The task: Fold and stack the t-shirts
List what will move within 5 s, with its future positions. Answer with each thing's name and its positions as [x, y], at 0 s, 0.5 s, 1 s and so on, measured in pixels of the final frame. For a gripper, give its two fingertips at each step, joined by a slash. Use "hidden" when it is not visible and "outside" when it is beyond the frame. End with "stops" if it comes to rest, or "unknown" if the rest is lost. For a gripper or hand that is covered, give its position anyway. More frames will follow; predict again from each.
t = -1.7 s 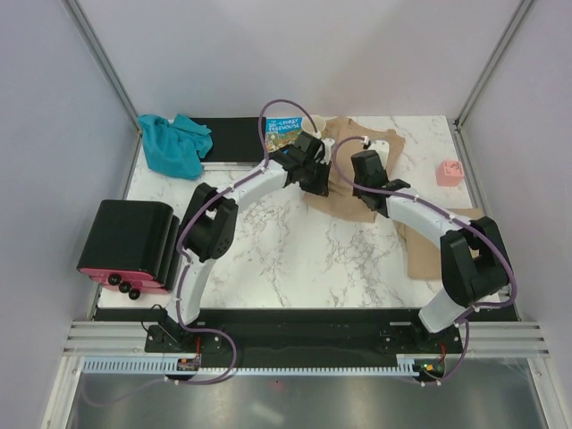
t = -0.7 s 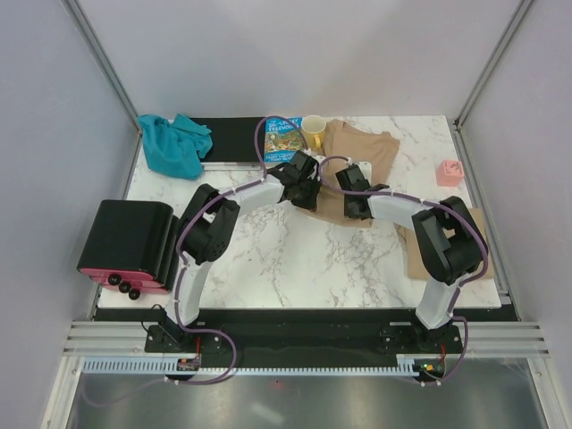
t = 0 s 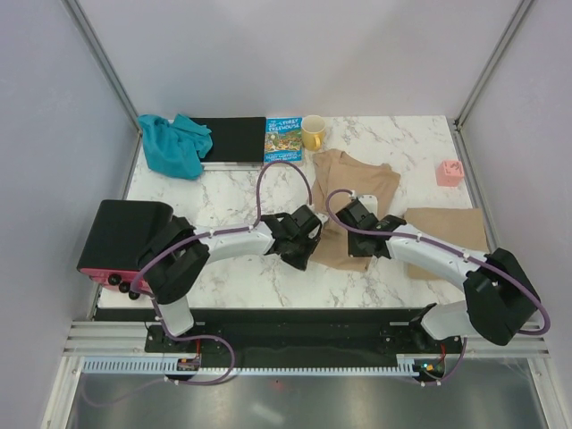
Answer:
tan t-shirt: [351, 210] [351, 210] [350, 211] [338, 217] [319, 228] [304, 240] stops
robot's left gripper: [304, 267]/[304, 267] [295, 271]/[297, 272] [315, 248]/[315, 248] [307, 260]/[307, 260] [300, 280]/[300, 280] [289, 296]/[289, 296] [276, 290]/[282, 292] [278, 278]/[288, 282] [277, 278]/[286, 282] [277, 279]/[285, 282] [279, 288]/[279, 288]
robot's right gripper: [356, 251]/[356, 251] [355, 245]/[356, 245] [352, 253]/[352, 253] [348, 261]/[348, 261] [332, 273]/[332, 273] [330, 286]/[330, 286] [340, 281]/[346, 279] [336, 275]/[346, 271] [331, 275]/[343, 272] [334, 273]/[335, 272] [328, 262]/[328, 262]

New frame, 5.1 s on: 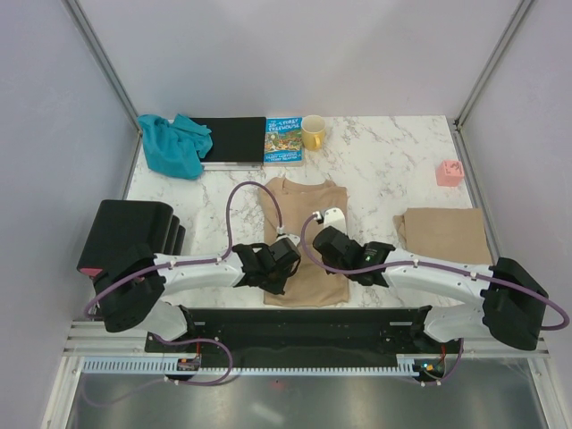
robot's left gripper: [280, 288]/[280, 288] [285, 288]/[285, 288] [291, 285]/[291, 285] [291, 285]/[291, 285] [293, 274]/[293, 274] [303, 261]/[303, 261] [298, 251]/[298, 251] [288, 236]/[288, 236] [274, 232]/[274, 232] [250, 209]/[259, 208] [255, 201]/[264, 199]
robot's right gripper: [327, 257]/[327, 257] [332, 238]/[332, 238] [320, 220]/[322, 220] [321, 205]/[330, 204] [324, 199]/[332, 198] [341, 223]/[343, 222] [336, 252]/[336, 252] [335, 265]/[335, 265] [337, 262]/[340, 261] [324, 219]/[330, 217] [323, 224]/[330, 222]

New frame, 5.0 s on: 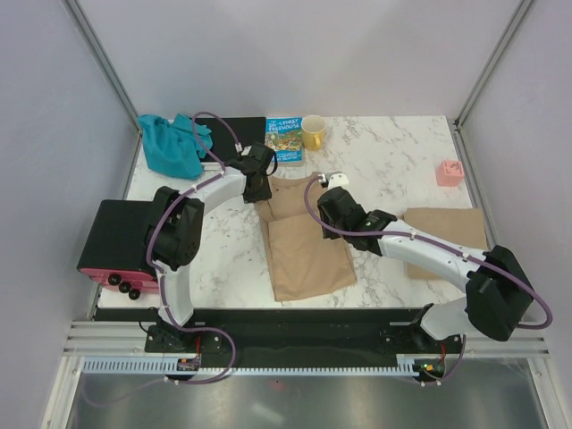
robot's left gripper: [255, 200]/[264, 198] [262, 200]/[262, 200] [268, 195]/[268, 195] [270, 199]/[270, 199] [256, 203]/[262, 203] [254, 195]/[260, 194] [242, 200]/[250, 199] [250, 251]/[263, 250] [264, 268]/[277, 267] [264, 278]/[278, 277] [265, 288]/[280, 286]
robot's right gripper: [323, 226]/[330, 224] [323, 232]/[325, 232] [321, 246]/[321, 246] [319, 245]/[319, 245] [318, 244]/[318, 244] [317, 245]/[317, 245] [325, 233]/[333, 231] [336, 244]/[349, 243] [340, 259]/[352, 258] [343, 272]/[357, 271] [332, 266]/[346, 265]

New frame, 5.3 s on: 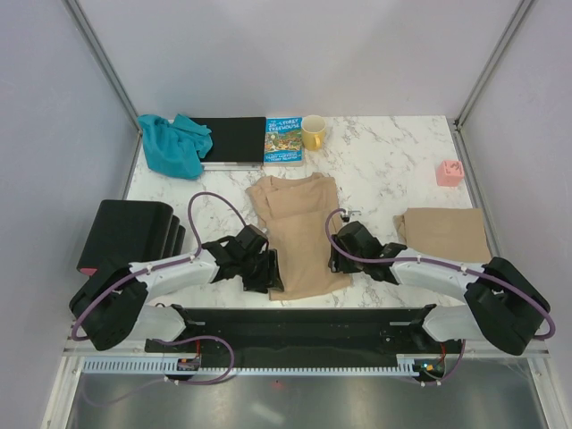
tan t-shirt: [301, 236] [301, 236] [304, 238] [305, 239] [303, 239] [302, 236] [301, 228] [300, 214] [299, 200] [300, 192] [301, 188]
robot's left gripper: [268, 291]/[282, 289] [271, 292]/[285, 290] [265, 293]/[280, 292] [265, 294]/[279, 292] [273, 293]/[279, 292] [273, 293]/[273, 293] [272, 260]/[272, 260] [267, 230]/[267, 230] [271, 205]/[271, 205] [271, 188]/[271, 188] [273, 178]/[273, 178]
robot's right gripper: [329, 265]/[343, 264] [327, 265]/[340, 263] [346, 273]/[360, 274] [338, 274]/[351, 274] [336, 276]/[339, 277] [335, 278]/[335, 278] [332, 262]/[332, 262] [329, 232]/[329, 232] [324, 213]/[324, 213] [328, 190]/[328, 190] [324, 181]/[324, 181]

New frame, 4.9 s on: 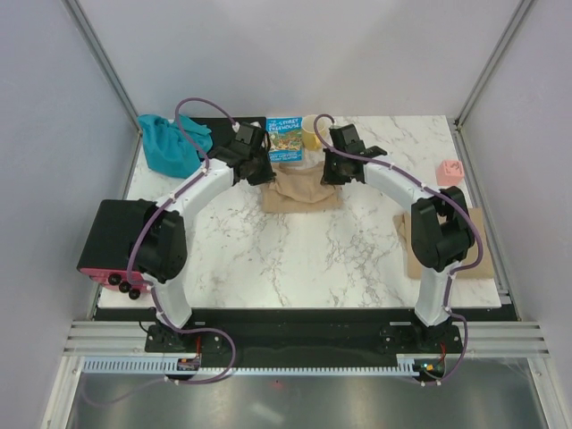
tan t-shirt: [301, 189] [301, 186] [301, 184] [300, 183] [300, 183] [300, 183] [300, 183] [300, 183] [299, 199] [297, 224] [296, 231]
robot's left gripper: [273, 179]/[273, 179] [271, 170]/[271, 170] [260, 171]/[263, 170] [252, 153]/[258, 150] [260, 175]/[260, 175] [289, 194]/[289, 194] [292, 200]/[292, 200] [292, 203]/[292, 203] [294, 221]/[294, 221] [280, 248]/[283, 248] [274, 220]/[275, 220]
robot's right gripper: [324, 182]/[324, 182] [320, 174]/[327, 175] [318, 150]/[328, 153] [321, 135]/[329, 137] [327, 169]/[327, 169] [318, 199]/[318, 199] [312, 186]/[312, 186] [310, 172]/[310, 172] [313, 165]/[313, 165] [323, 165]/[329, 163] [315, 208]/[318, 207]

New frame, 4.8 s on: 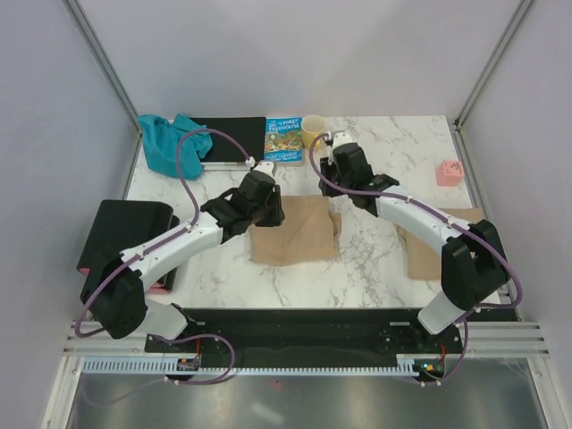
tan t-shirt: [296, 231] [295, 232] [292, 232] [292, 232] [291, 231] [289, 230] [286, 232] [282, 237] stops
robot's left gripper: [277, 216]/[283, 216] [270, 229]/[270, 229] [268, 227]/[270, 227] [271, 234]/[271, 234] [266, 252]/[266, 252] [262, 254]/[262, 254] [257, 258]/[257, 258] [243, 260]/[243, 260] [256, 213]/[256, 213] [255, 223]/[255, 223] [248, 222]/[248, 222]
robot's right gripper: [320, 184]/[325, 183] [319, 225]/[320, 225] [322, 229]/[325, 229] [313, 242]/[315, 242] [309, 252]/[309, 252] [314, 250]/[314, 250] [317, 250]/[318, 250] [344, 245]/[346, 245] [302, 196]/[302, 196] [296, 209]/[296, 209] [303, 209]/[303, 209]

